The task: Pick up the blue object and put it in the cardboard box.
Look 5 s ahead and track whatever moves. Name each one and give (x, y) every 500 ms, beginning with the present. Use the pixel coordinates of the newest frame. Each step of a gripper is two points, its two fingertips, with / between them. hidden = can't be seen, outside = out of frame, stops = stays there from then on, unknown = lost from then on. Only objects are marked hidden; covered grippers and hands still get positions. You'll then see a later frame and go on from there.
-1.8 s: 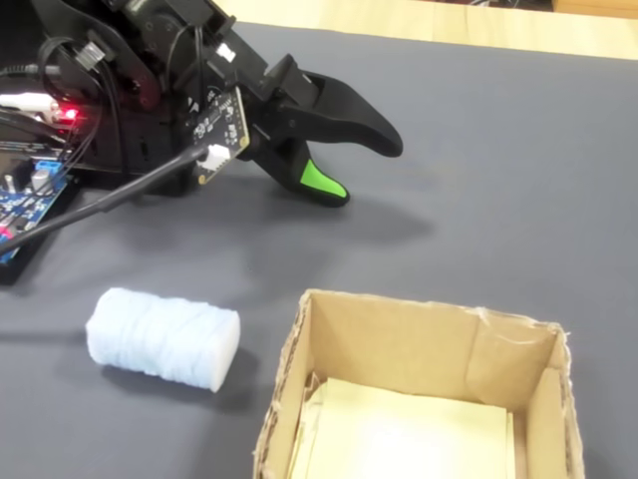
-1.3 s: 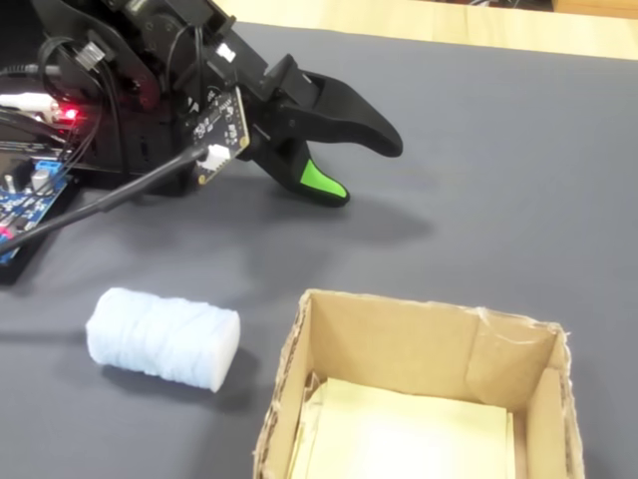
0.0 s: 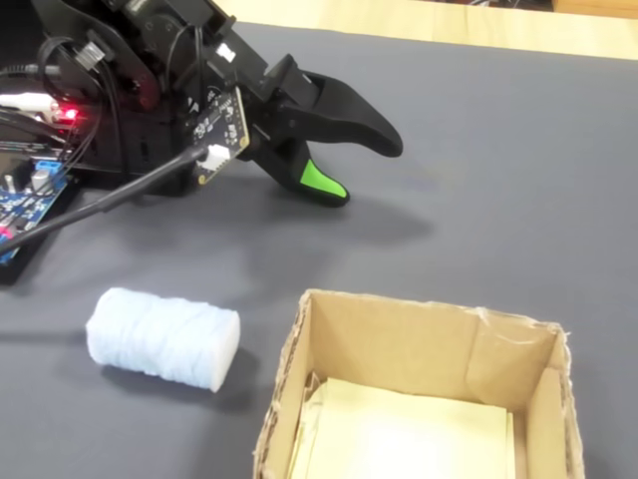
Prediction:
black robot gripper: (398, 152)/(345, 201) (398, 152)/(345, 201) (398, 152)/(345, 201) (398, 152)/(345, 201) (398, 152)/(345, 201) (395, 154)/(345, 198) (382, 167)/(345, 186) (369, 180)/(346, 175) (269, 239)/(289, 207) (196, 272)/(245, 234) (169, 330)/(215, 285)

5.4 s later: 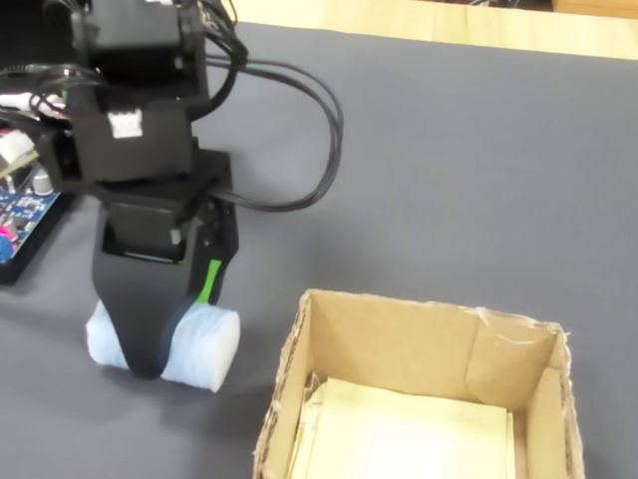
light blue yarn spool: (163, 338) (166, 351) (155, 362) (191, 297) (336, 287) (446, 296) (416, 386) (404, 422) stops
black robot gripper: (148, 375)/(191, 325) (166, 392)/(194, 341) (169, 395)/(187, 345) (211, 318)/(223, 285) (374, 302)/(346, 285) (507, 284)/(445, 284) (519, 257)/(450, 276) (537, 141)/(464, 190) (505, 72)/(441, 135) (440, 118)/(381, 171) (400, 161)/(343, 206)

